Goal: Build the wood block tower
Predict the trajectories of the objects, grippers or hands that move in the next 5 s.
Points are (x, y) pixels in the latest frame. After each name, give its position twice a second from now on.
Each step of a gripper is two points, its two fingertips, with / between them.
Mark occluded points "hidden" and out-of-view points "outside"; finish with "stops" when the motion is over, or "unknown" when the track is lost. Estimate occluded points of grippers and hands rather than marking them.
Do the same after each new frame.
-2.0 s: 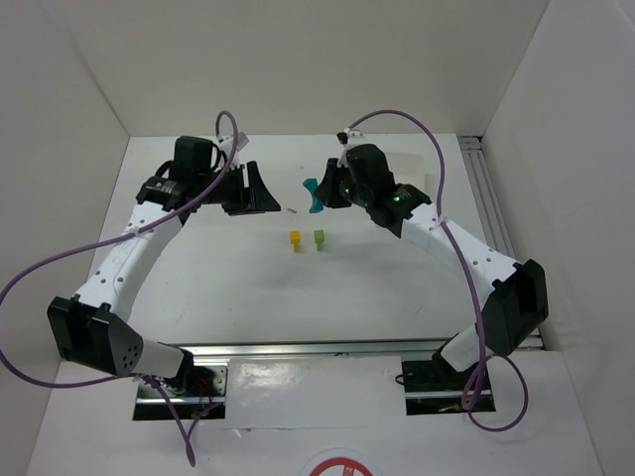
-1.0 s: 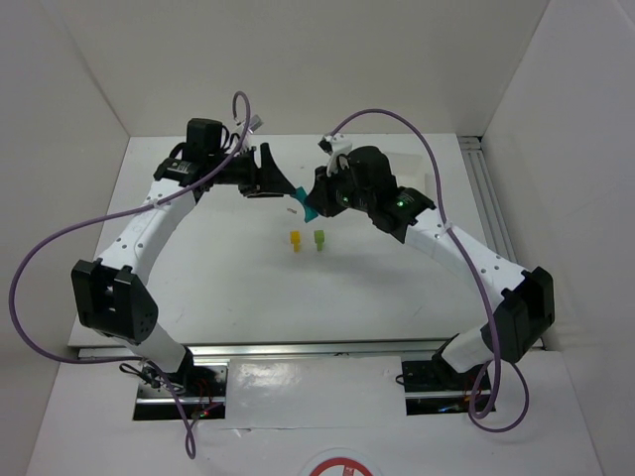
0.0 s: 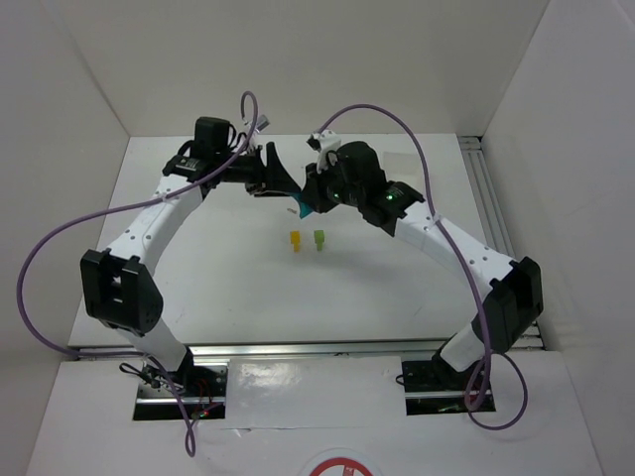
teal arch block: (303, 202) (294, 189) (299, 186) (300, 185) (299, 185) (299, 186) (299, 186) (299, 186) (291, 178) (295, 173) (298, 173)
robot's left gripper: (290, 193)/(300, 189) (286, 179)/(295, 173) (283, 177)/(291, 171) (284, 180)/(293, 173) (285, 179)/(293, 173) (286, 178)/(293, 173) (287, 178)/(293, 173) (288, 178)/(292, 175) (280, 167)/(284, 164) (287, 165)/(288, 163) (287, 162)/(287, 160)
robot's right gripper: (299, 197)/(301, 196) (294, 185)/(295, 184) (300, 182)/(302, 181) (300, 182)/(302, 181) (299, 183)/(301, 182) (298, 184)/(300, 183) (298, 184)/(299, 183) (291, 188)/(306, 179) (319, 162)/(337, 153) (316, 175)/(326, 167) (298, 174)/(305, 166)

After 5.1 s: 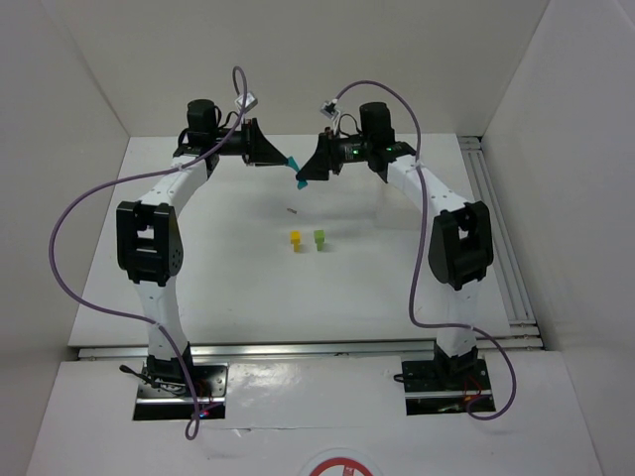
teal arch block: (298, 173) (297, 175) (295, 215) (272, 233) stops
robot's left gripper: (287, 162)/(287, 160) (287, 165)/(287, 164) (281, 167)/(284, 162) (254, 173)/(261, 164) (241, 198)/(259, 189) (215, 208)/(242, 198) (241, 226)/(267, 216) (258, 232)/(286, 224) (256, 233)/(284, 225) (256, 235)/(284, 227) (256, 238)/(284, 231)
robot's right gripper: (296, 177)/(301, 170) (294, 175)/(296, 172) (303, 166)/(305, 165) (325, 175)/(327, 174) (314, 180)/(328, 177) (292, 184)/(320, 180) (343, 174)/(375, 175) (357, 182)/(389, 184) (355, 184)/(387, 186) stops

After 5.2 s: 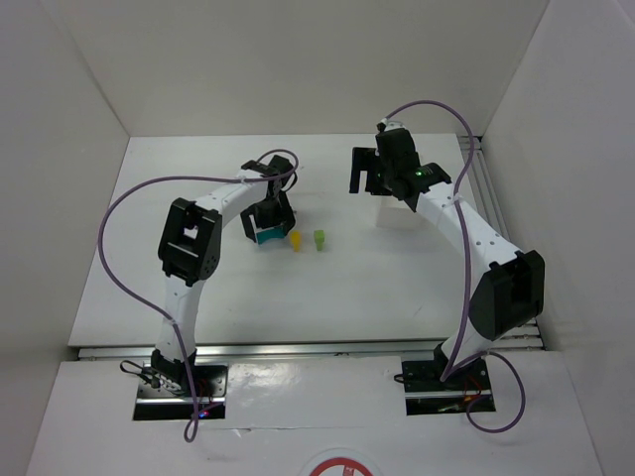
teal arch block: (270, 235) (266, 229) (268, 220) (286, 221) (305, 228) (308, 227) (307, 225) (307, 229) stops
robot's left gripper: (256, 240)/(283, 234) (255, 239)/(281, 233) (246, 209)/(274, 204) (274, 220)/(304, 217) (289, 230)/(319, 228) (291, 230)/(320, 228) (292, 229)/(320, 227) (291, 232)/(320, 231) stops
robot's right gripper: (353, 184)/(384, 186) (351, 186)/(383, 187) (354, 182)/(386, 185) (380, 182)/(412, 188) (381, 189)/(413, 195) (380, 191)/(411, 198) stops

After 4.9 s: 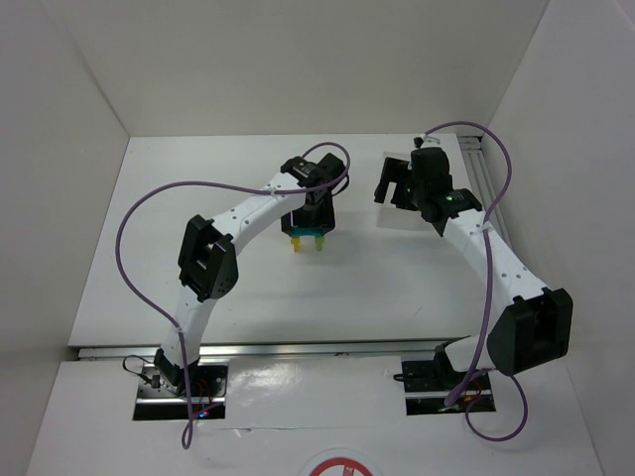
robot's left gripper: (292, 234)/(320, 233) (294, 235)/(322, 234) (294, 235)/(322, 234) (292, 237)/(323, 236) (292, 237)/(323, 235) (292, 235)/(323, 233) (287, 229)/(318, 226) (290, 249)/(321, 246) (297, 245)/(325, 241) stops

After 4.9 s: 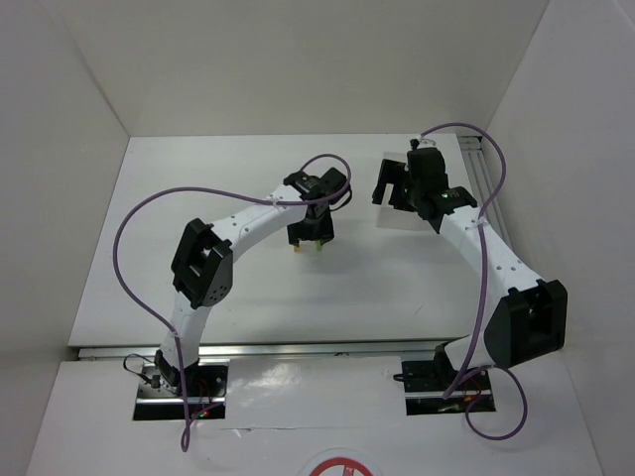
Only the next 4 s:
robot's left gripper: (298, 245)/(320, 242) (297, 244)/(319, 241) (296, 243)/(318, 241) (297, 242)/(319, 241) (296, 240)/(319, 238) (297, 240)/(319, 238) (297, 240)/(321, 239) (294, 227)/(322, 225) (201, 207)/(236, 198)

